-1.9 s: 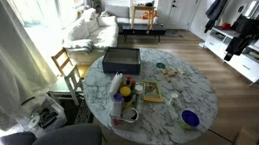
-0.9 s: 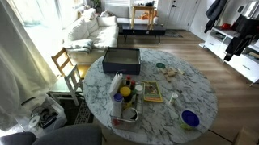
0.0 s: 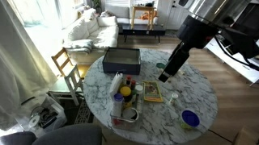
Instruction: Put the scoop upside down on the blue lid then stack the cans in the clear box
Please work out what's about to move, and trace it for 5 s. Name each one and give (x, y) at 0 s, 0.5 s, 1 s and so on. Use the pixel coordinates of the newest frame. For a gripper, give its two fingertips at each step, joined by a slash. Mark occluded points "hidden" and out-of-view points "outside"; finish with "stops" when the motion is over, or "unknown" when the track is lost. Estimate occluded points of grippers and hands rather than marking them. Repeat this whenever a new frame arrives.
translucent plastic scoop: (129, 114) (129, 114) (129, 114) (129, 114) (129, 114) (129, 114) (129, 114) (129, 114) (129, 114) (128, 111) (128, 106)
gripper: (168, 66)/(163, 78) (170, 64)/(164, 75) (156, 85)/(150, 97) (145, 101)/(141, 114) (137, 107)/(131, 121) (135, 105)/(130, 118) (132, 107)/(129, 115) (132, 110)/(130, 113) (133, 110)/(130, 115) (131, 114)/(131, 114) (131, 108)/(131, 108)

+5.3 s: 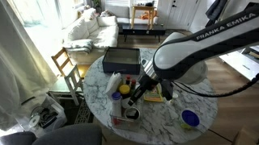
translucent plastic scoop: (128, 103) (134, 99) (144, 98) (168, 112) (172, 128) (170, 128) (167, 126) (163, 124) (160, 120) (159, 116) (159, 114)
gripper: (130, 104)/(130, 104) (130, 95)/(130, 96) (147, 97)/(147, 97) (176, 112)/(176, 112) (175, 128)/(175, 128) (173, 128)/(173, 129) (171, 128)/(171, 128) (164, 125)/(164, 125) (160, 120)/(160, 121) (160, 113)/(158, 118) (162, 108)/(157, 116)

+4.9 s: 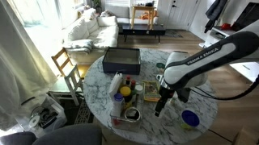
translucent plastic scoop: (159, 114) (159, 114) (160, 114) (160, 114) (160, 114) (160, 114) (160, 114) (160, 114) (160, 114) (162, 110) (170, 102)
gripper: (162, 108)/(157, 116) (163, 102)/(158, 110) (163, 100)/(158, 107) (160, 99)/(160, 110) (160, 101)/(165, 113) (156, 102)/(166, 114) (155, 104)/(167, 115) (154, 108)/(166, 118) (156, 113)/(163, 118) (158, 107)/(164, 113) (167, 101)/(174, 106)

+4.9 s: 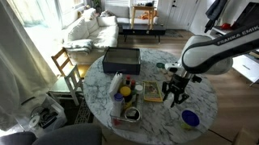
translucent plastic scoop: (169, 102) (173, 102) (176, 103) (185, 108) (191, 114) (193, 118) stops
gripper: (165, 101)/(172, 107) (168, 100)/(175, 105) (171, 100)/(178, 106) (179, 103)/(189, 109) (186, 113)/(196, 118) (188, 115)/(198, 121) (189, 115)/(199, 121) (188, 112)/(198, 118) (186, 107)/(203, 118) (185, 105)/(201, 116) (185, 107)/(201, 118)

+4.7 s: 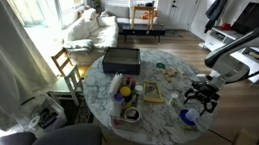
translucent plastic scoop: (193, 116) (193, 116) (193, 116) (192, 116) (190, 115) (186, 113) (183, 108) (181, 105) (176, 102) (167, 99) (155, 98)
can with blue lid: (188, 120) (188, 120) (188, 120) (188, 119) (185, 119) (182, 117) (178, 112) (175, 108) (168, 105) (160, 104) (148, 103)
gripper: (185, 105)/(200, 116) (186, 108)/(201, 119) (184, 113)/(199, 125) (182, 116)/(197, 127) (180, 116)/(193, 127) (178, 115)/(190, 126) (174, 109)/(186, 120) (170, 105)/(183, 116) (162, 101)/(176, 113) (156, 101)/(171, 111) (145, 99)/(159, 109)

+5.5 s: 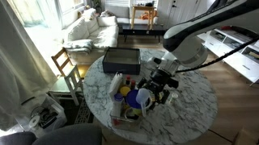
translucent plastic scoop: (143, 98) (143, 98) (141, 99) (137, 99) (135, 101) (136, 104) (135, 105) (135, 107) stops
can with blue lid: (136, 102) (136, 102) (135, 102) (132, 103) (131, 104) (132, 105) (132, 106) stops
gripper: (138, 100)/(151, 110) (138, 99)/(151, 109) (136, 100)/(149, 110) (132, 101)/(144, 111) (131, 101)/(142, 111) (131, 103)/(141, 112) (130, 103)/(141, 112) (131, 102)/(142, 112) (131, 102)/(143, 112) (135, 98)/(147, 108) (146, 92)/(159, 101)

